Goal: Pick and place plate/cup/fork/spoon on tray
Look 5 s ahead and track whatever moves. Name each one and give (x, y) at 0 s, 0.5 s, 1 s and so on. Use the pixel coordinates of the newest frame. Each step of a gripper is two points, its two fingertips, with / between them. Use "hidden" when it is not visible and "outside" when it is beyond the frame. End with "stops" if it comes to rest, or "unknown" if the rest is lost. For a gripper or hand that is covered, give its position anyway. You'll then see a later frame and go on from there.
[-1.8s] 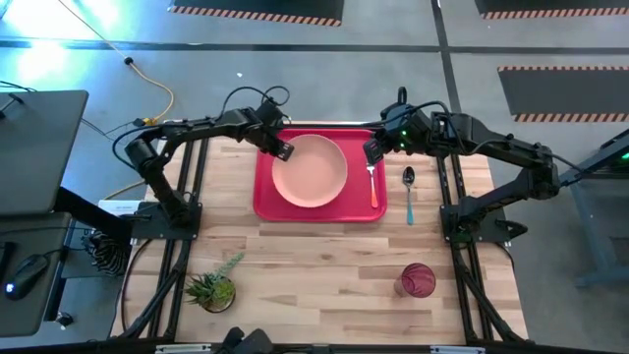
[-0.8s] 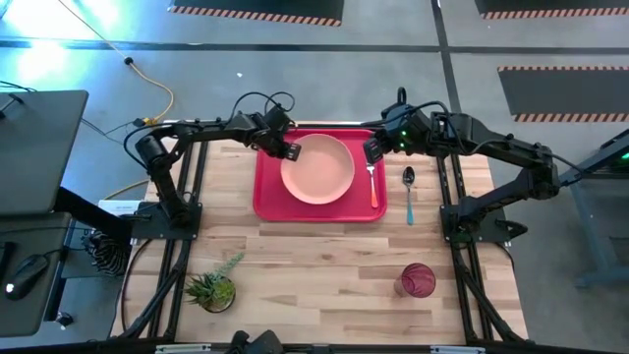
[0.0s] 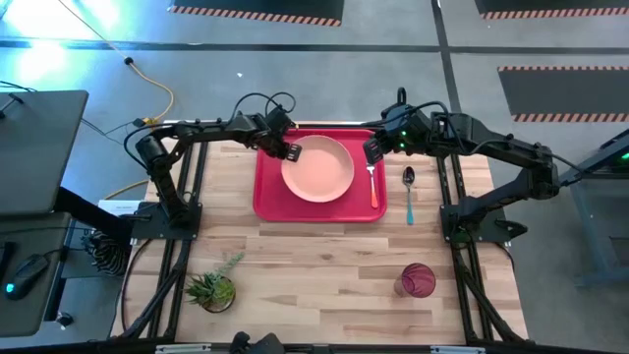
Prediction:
spoon with teal handle: (409, 195) (409, 195) (409, 195) (409, 195) (409, 195) (409, 195) (409, 195) (409, 195) (409, 195) (407, 191) (396, 173)
robot's left gripper: (286, 155)/(287, 155) (284, 156)/(286, 156) (285, 143)/(286, 143) (282, 131)/(283, 132) (282, 130)/(283, 131) (282, 129)/(283, 130) (285, 124)/(286, 125) stops
robot's right gripper: (370, 135)/(375, 132) (370, 135)/(375, 133) (379, 154)/(384, 153) (398, 177)/(404, 176) (391, 182)/(400, 180) (407, 185)/(417, 183) (407, 190)/(416, 189) (405, 190)/(413, 190) (406, 194)/(411, 193) (407, 193)/(407, 193) (394, 173)/(394, 173)

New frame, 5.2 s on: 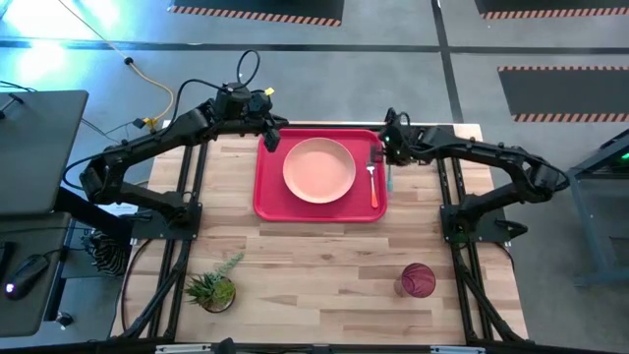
spoon with teal handle: (389, 163) (374, 141) (363, 161) (361, 175) (362, 181) stops
robot's left gripper: (286, 121)/(287, 122) (286, 121)/(287, 122) (286, 121)/(287, 122) (286, 121)/(287, 122) (286, 121)/(287, 122) (286, 121)/(287, 122) (286, 121)/(287, 122) (286, 121)/(287, 122) (287, 120)/(290, 125) (308, 132)/(310, 141) (321, 137)/(322, 147)
robot's right gripper: (388, 158)/(388, 158) (374, 131)/(374, 131) (361, 155)/(361, 155) (359, 174)/(359, 174) (361, 180)/(361, 180) (361, 181)/(361, 181) (359, 180)/(362, 181) (360, 176)/(362, 176) (357, 163)/(359, 164) (360, 145)/(362, 144) (372, 136)/(373, 135)

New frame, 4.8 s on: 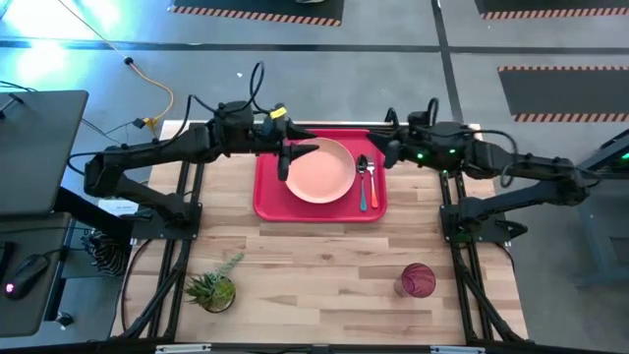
translucent magenta cup: (416, 281) (416, 281) (416, 281) (416, 281) (416, 281) hidden hidden hidden (415, 282) (407, 278) (374, 256)
robot's left gripper: (318, 136)/(319, 145) (321, 147)/(322, 156) (316, 157)/(317, 165) (315, 158)/(316, 165) (315, 158)/(316, 165) (315, 158)/(316, 165) (315, 158)/(316, 166) (311, 162)/(313, 169) (310, 163)/(312, 171) (310, 164)/(311, 171) (290, 154)/(294, 162)
robot's right gripper: (367, 134)/(369, 133) (373, 166)/(373, 165) (386, 199)/(386, 197) (414, 218)/(414, 215) (424, 245)/(425, 236) (422, 264)/(420, 255) (412, 271)/(410, 261) (406, 274)/(404, 264) (408, 275)/(407, 272) (408, 266)/(407, 266) (387, 240)/(387, 240)

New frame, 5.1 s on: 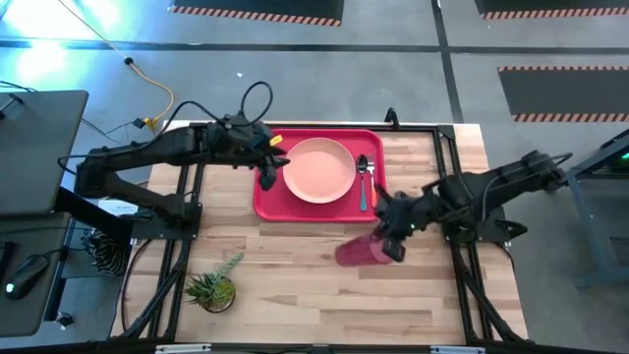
translucent magenta cup: (363, 251) (336, 215) (316, 191) (323, 217) (323, 231) stops
robot's left gripper: (285, 152)/(288, 160) (261, 139)/(266, 147) (254, 134)/(259, 141) (253, 135)/(258, 143) (253, 136)/(258, 143) (253, 136)/(258, 143) (253, 136)/(258, 143) (253, 136)/(258, 143) (253, 136)/(258, 143) (253, 136)/(258, 143) (261, 140)/(266, 150)
robot's right gripper: (377, 236)/(377, 235) (350, 187)/(351, 187) (334, 180)/(334, 180) (329, 206)/(329, 206) (330, 220)/(330, 220) (331, 227)/(331, 227) (331, 228)/(331, 227) (325, 228)/(328, 224) (325, 219)/(327, 215) (327, 211)/(330, 208) (339, 181)/(342, 177)

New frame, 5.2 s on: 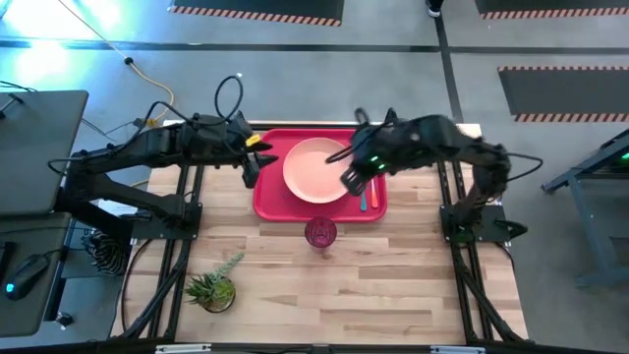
translucent magenta cup: (320, 234) (320, 234) (320, 234) (320, 234) (320, 234) (320, 234) (321, 236) (314, 211) (296, 159) (274, 130) (273, 133)
robot's left gripper: (272, 147)/(277, 157) (296, 168)/(301, 178) (309, 196)/(315, 204) (311, 205)/(317, 213) (311, 211)/(317, 219) (309, 217)/(315, 224) (312, 218)/(312, 218) (302, 196)/(302, 196) (282, 147)/(282, 148) (261, 118)/(261, 118) (260, 119)/(260, 119)
robot's right gripper: (350, 167)/(353, 163) (380, 143)/(383, 139) (384, 140)/(387, 136) (384, 140)/(386, 136) (384, 140)/(386, 135) (384, 140)/(386, 135) (384, 140)/(386, 135) (383, 141)/(386, 136) (384, 140)/(386, 135) (385, 133)/(389, 129) (387, 127)/(391, 123)

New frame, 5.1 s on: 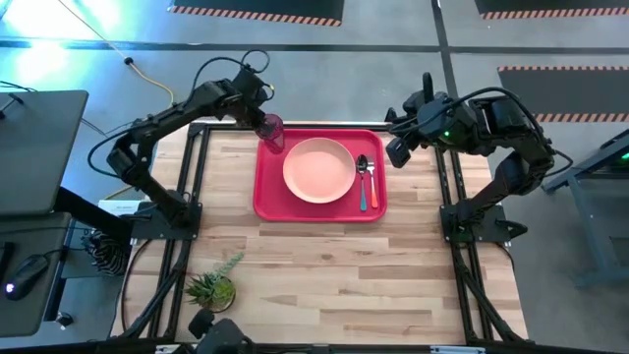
robot's left gripper: (261, 121)/(261, 121) (263, 127)/(263, 127) (263, 127)/(264, 128) (261, 125)/(266, 129) (261, 111)/(266, 115) (266, 100)/(271, 105) (257, 148)/(258, 155) (249, 182)/(248, 189) (246, 196)/(245, 203) stops
robot's right gripper: (388, 126)/(391, 122) (388, 126)/(392, 122) (388, 125)/(392, 122) (388, 125)/(392, 122) (388, 125)/(392, 122) (389, 118)/(393, 115) (377, 130)/(380, 126) (365, 136)/(368, 133) (348, 121)/(351, 117) (381, 119)/(382, 117) (413, 144)/(414, 143)

